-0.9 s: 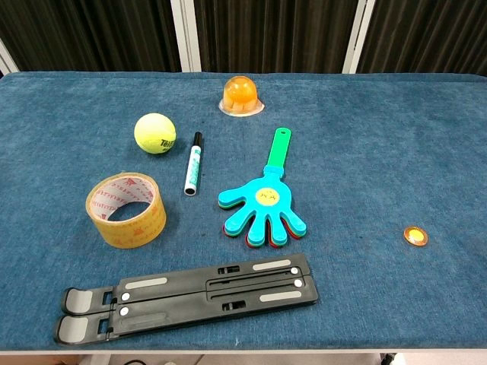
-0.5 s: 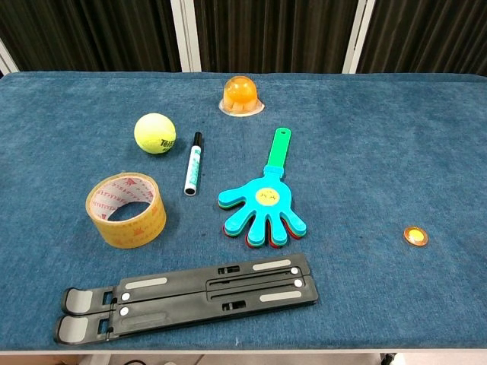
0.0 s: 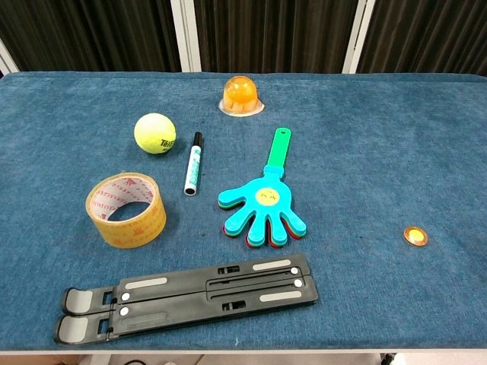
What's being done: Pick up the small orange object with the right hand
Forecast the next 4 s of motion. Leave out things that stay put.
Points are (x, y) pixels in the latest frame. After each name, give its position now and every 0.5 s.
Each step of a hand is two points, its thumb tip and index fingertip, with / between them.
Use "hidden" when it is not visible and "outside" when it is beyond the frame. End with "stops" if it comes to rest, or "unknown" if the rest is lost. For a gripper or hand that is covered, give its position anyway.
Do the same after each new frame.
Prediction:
small round orange disc: (415, 236) (415, 236) (415, 236) (415, 236) (415, 236) (415, 234) (415, 233) (413, 230) (396, 176)
right robot hand: outside outside outside (441, 249)/(400, 194) (423, 250)/(394, 212) (423, 244)/(402, 218) (424, 244)/(407, 223) (422, 237)/(406, 221) (406, 183)/(389, 166)

